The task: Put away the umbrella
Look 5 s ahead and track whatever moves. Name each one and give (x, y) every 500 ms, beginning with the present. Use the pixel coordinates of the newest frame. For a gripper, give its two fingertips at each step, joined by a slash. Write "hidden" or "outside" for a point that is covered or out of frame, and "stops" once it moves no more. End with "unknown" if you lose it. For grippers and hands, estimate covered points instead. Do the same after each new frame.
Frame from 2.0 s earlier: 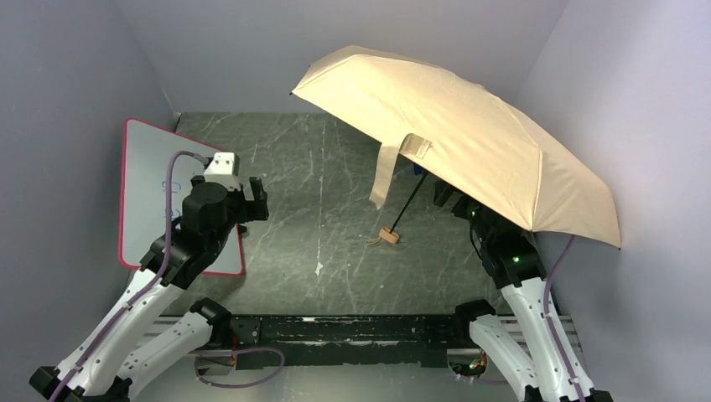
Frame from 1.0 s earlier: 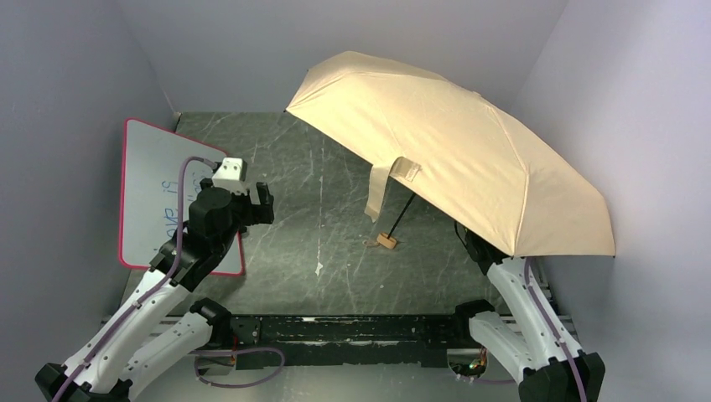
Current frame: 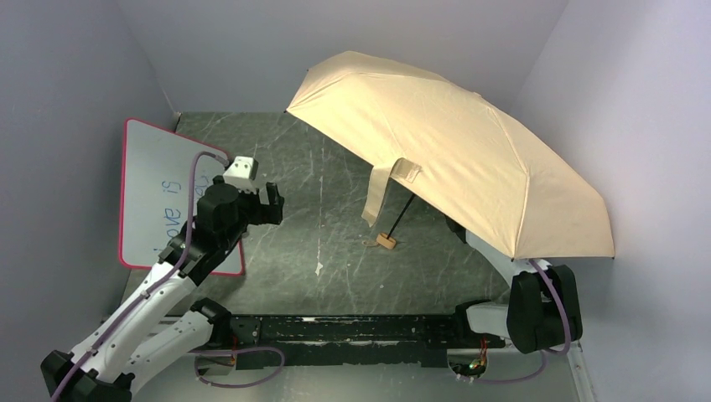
beige and black folding umbrella: (453, 153) (449, 153) (455, 140) (434, 128) (410, 116) (388, 107) (386, 120) (384, 132) (421, 128) (441, 121) (416, 111)
robot's left gripper: (249, 193)/(282, 197) (262, 199)/(293, 203) (280, 186)/(307, 195) (326, 174)/(345, 194) (354, 165)/(370, 187) (376, 172)/(389, 191) (383, 174)/(388, 183) (387, 178)/(388, 180) (383, 177)/(384, 178) (368, 166)/(369, 167) (357, 162)/(359, 164)
robot's right gripper: (420, 160)/(429, 164) (422, 161)/(424, 161) (424, 138)/(426, 138) (401, 128)/(402, 128) (374, 133)/(374, 133) (358, 139)/(358, 139) (358, 140)/(358, 140) (358, 144)/(358, 143) (359, 145)/(358, 140) (364, 145)/(368, 142) (373, 136)/(378, 135)

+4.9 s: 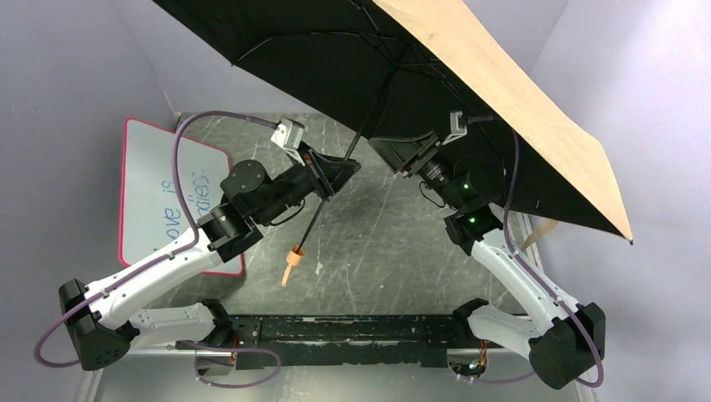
beige and black folding umbrella: (417, 111) (408, 107) (408, 111) (382, 125) (356, 138) (364, 151) (362, 150) (363, 147) (365, 147) (368, 152) (369, 155)
robot's left gripper: (358, 162)/(359, 163) (360, 168)/(361, 169) (364, 176)/(366, 177) (362, 179)/(373, 187) (373, 180)/(379, 186) (380, 180)/(382, 181) (380, 181)/(382, 182) (379, 182)/(380, 183) (383, 185)/(384, 186) stops
robot's right gripper: (372, 138)/(377, 137) (373, 119)/(377, 122) (366, 117)/(367, 118) (357, 130)/(357, 130) (359, 136)/(359, 136) (362, 135)/(362, 135) (365, 138)/(366, 137) (383, 134)/(383, 130) (397, 119)/(395, 117) (398, 101)/(395, 100) (396, 94)/(391, 93)

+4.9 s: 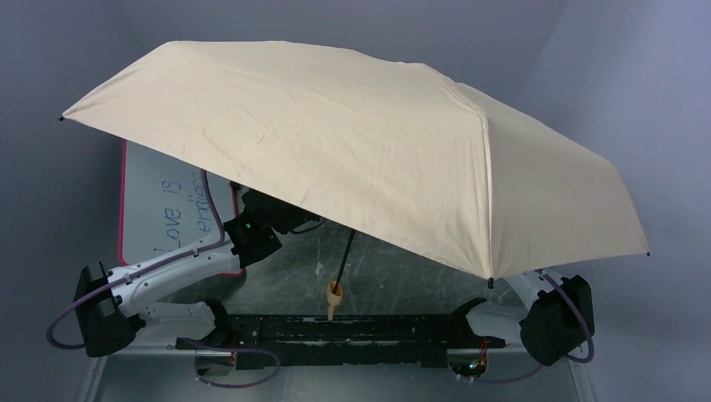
beige and black folding umbrella: (369, 154) (369, 156) (368, 156) (369, 164) (376, 188) (379, 186) (382, 176) (383, 170) (399, 137) (400, 161) (392, 157)
robot's left gripper: (385, 187)/(386, 188) (385, 188)/(386, 189) (385, 188)/(386, 189) (384, 186)/(384, 187) (385, 200)/(386, 201) (382, 204)/(385, 207) (373, 213)/(379, 218) (370, 220)/(370, 221) (373, 225)/(374, 226) (374, 212)/(375, 213) (357, 215)/(359, 216)
robot's right gripper: (396, 94)/(392, 94) (391, 93)/(386, 93) (390, 92)/(385, 92) (380, 104)/(380, 104) (381, 131)/(381, 131) (386, 137)/(386, 138) (389, 122)/(390, 123) (389, 119)/(391, 120) (380, 142)/(382, 143) (371, 170)/(373, 171) (356, 172)/(359, 175)

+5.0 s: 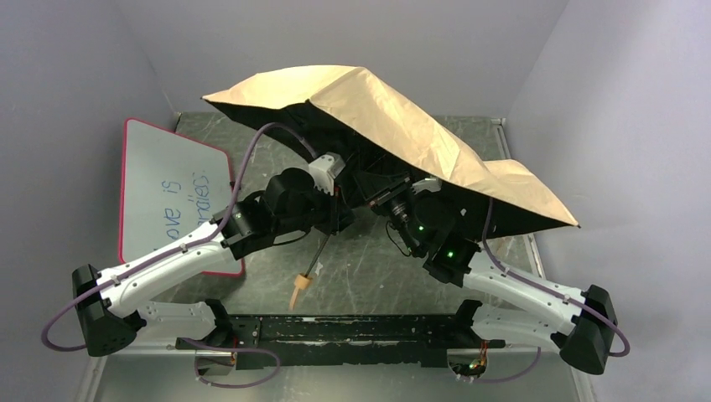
beige and black folding umbrella: (391, 157) (384, 155) (360, 151) (368, 167) (385, 185) (393, 194) (393, 196) (394, 200) (396, 206) (389, 208) (382, 208)
robot's left gripper: (357, 216)/(358, 217) (351, 217)/(352, 218) (330, 215)/(332, 215) (334, 242)/(336, 243) (343, 237)/(356, 242) (332, 258)/(346, 263) (338, 272)/(340, 273) (346, 271)/(347, 272) (348, 274)/(349, 275) (351, 254)/(352, 254) (349, 249)/(356, 251)
robot's right gripper: (356, 173)/(358, 176) (350, 173)/(352, 175) (322, 178)/(325, 181) (336, 210)/(339, 213) (360, 217)/(363, 221) (362, 217)/(365, 220) (363, 215)/(366, 218) (369, 221)/(372, 224) (372, 225)/(375, 229) (355, 233)/(357, 236) (354, 234)/(357, 237)

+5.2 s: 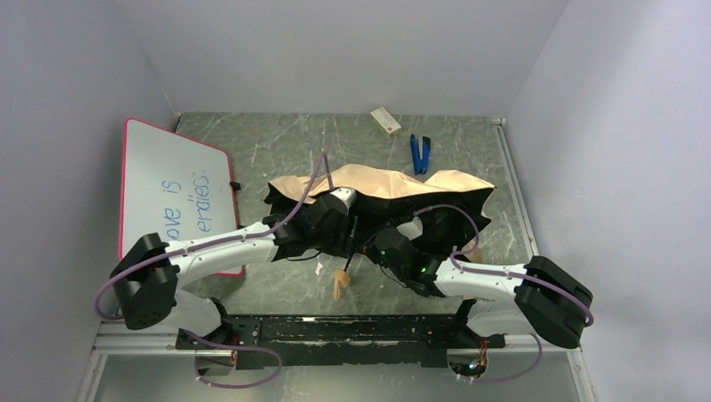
beige and black folding umbrella: (380, 209) (380, 208) (380, 208) (381, 208) (379, 209) (374, 211) (378, 212) (384, 213) (383, 215) (364, 210) (357, 208)
robot's left gripper: (342, 244)/(357, 249) (335, 266)/(357, 273) (339, 279)/(347, 282) (339, 275)/(347, 278) (341, 273)/(348, 275) (345, 253)/(352, 255) (343, 248)/(350, 251) (343, 246)/(351, 248) (345, 245)/(353, 247) (338, 239)/(346, 240) (331, 236)/(339, 237)
robot's right gripper: (355, 236)/(358, 239) (355, 235)/(359, 238) (356, 235)/(359, 238) (357, 236)/(360, 240) (357, 237)/(360, 240) (349, 241)/(352, 245) (350, 239)/(357, 244) (365, 252)/(378, 260) (365, 264)/(383, 269) (365, 262)/(382, 272) (379, 256)/(397, 264)

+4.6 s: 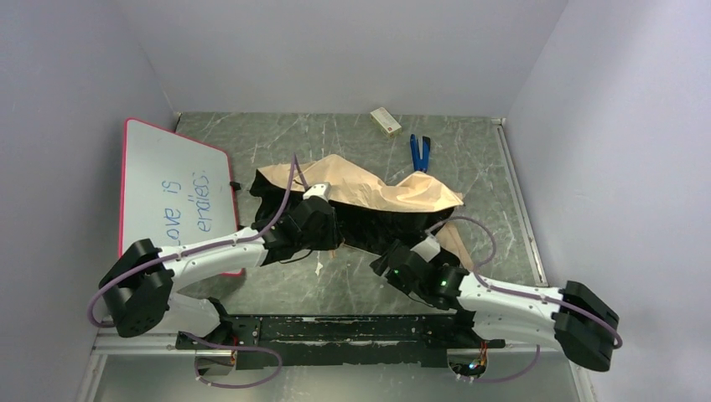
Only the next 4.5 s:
beige and black folding umbrella: (358, 208) (357, 208) (356, 221) (358, 222) stops
robot's left gripper: (333, 237)/(341, 237) (330, 237)/(339, 237) (317, 233)/(334, 236) (313, 185)/(319, 186) (326, 202)/(329, 203) (333, 208)/(335, 209) (298, 144)/(300, 144) (260, 169)/(260, 169) (265, 188)/(266, 188) (288, 203)/(288, 203)
robot's right gripper: (373, 263)/(389, 274) (382, 248)/(401, 256) (400, 210)/(422, 214) (391, 209)/(406, 209) (393, 212)/(406, 213) (389, 212)/(401, 213) (428, 181)/(442, 185) (466, 216)/(466, 216) (454, 234)/(454, 234) (435, 235)/(435, 235)

